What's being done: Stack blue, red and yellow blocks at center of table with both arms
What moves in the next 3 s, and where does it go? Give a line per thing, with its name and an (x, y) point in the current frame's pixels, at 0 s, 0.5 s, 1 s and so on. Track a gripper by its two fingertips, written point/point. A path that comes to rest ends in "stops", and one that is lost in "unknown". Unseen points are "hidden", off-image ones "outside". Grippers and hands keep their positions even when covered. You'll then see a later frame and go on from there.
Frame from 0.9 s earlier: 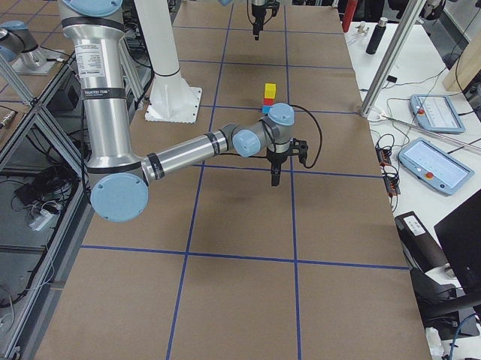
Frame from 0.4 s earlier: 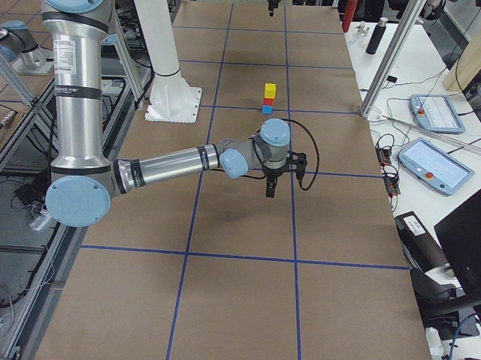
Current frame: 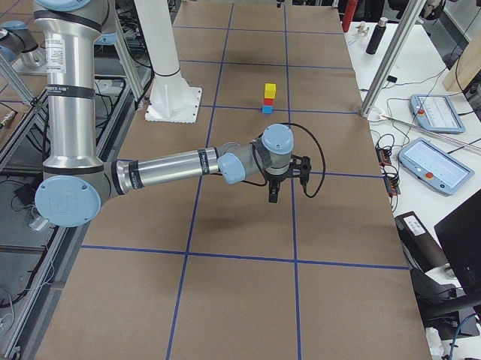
robot's left gripper: (281, 2)/(277, 7) outside/(280, 2) outside/(276, 0) outside/(267, 1) outside/(263, 0) stops
robot's right gripper: (276, 176)/(273, 198) (279, 182)/(279, 204) (284, 196)/(285, 220) (282, 202)/(283, 227) (281, 204)/(281, 228) (277, 206)/(277, 231) (277, 206)/(277, 231)

